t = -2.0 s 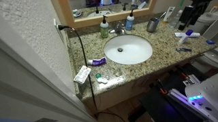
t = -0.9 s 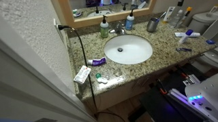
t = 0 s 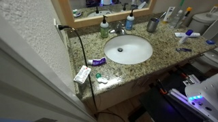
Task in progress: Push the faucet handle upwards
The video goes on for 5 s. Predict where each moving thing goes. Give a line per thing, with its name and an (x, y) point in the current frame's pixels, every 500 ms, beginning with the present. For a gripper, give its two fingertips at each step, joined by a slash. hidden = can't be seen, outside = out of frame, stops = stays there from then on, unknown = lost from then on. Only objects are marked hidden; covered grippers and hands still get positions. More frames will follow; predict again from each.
gripper: outside (130, 3)/(129, 7) (124, 5)/(123, 9) (124, 5)/(123, 9) (126, 12)/(121, 15) (127, 20)/(120, 22) (126, 24)/(119, 25) (123, 26)/(120, 27) (123, 26)/(120, 26) (121, 24)/(119, 25) outside

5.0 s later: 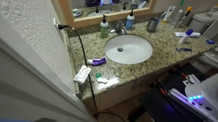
gripper: outside (139, 5)/(132, 7) (137, 14)/(129, 17) (130, 21)/(122, 23) (128, 22)/(119, 24) (126, 24)/(117, 25) (124, 25)/(120, 26) (124, 25)/(121, 25) (124, 22)/(121, 22) (124, 19)/(122, 18) outside

